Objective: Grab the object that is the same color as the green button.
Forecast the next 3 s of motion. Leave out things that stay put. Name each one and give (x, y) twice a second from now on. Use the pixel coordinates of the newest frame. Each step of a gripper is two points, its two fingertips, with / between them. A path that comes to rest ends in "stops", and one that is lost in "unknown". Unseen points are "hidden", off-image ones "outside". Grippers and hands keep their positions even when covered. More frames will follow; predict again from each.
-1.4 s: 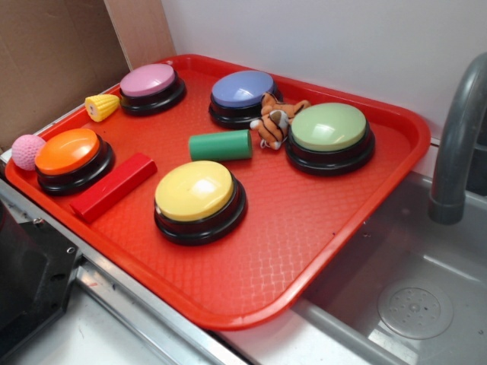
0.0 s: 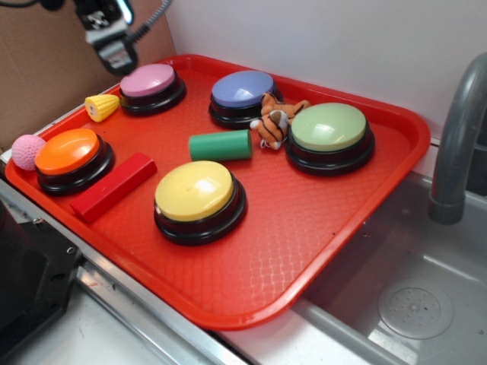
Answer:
green cylinder: (221, 146) (221, 146) (221, 146) (221, 146) (216, 141) (198, 125) (161, 87)
robot's right gripper: (135, 34)/(141, 68) (186, 78)/(196, 110) (210, 119)/(224, 146) (218, 141)/(231, 167) (224, 145)/(234, 165) (211, 131)/(223, 148) (128, 85)/(145, 95)

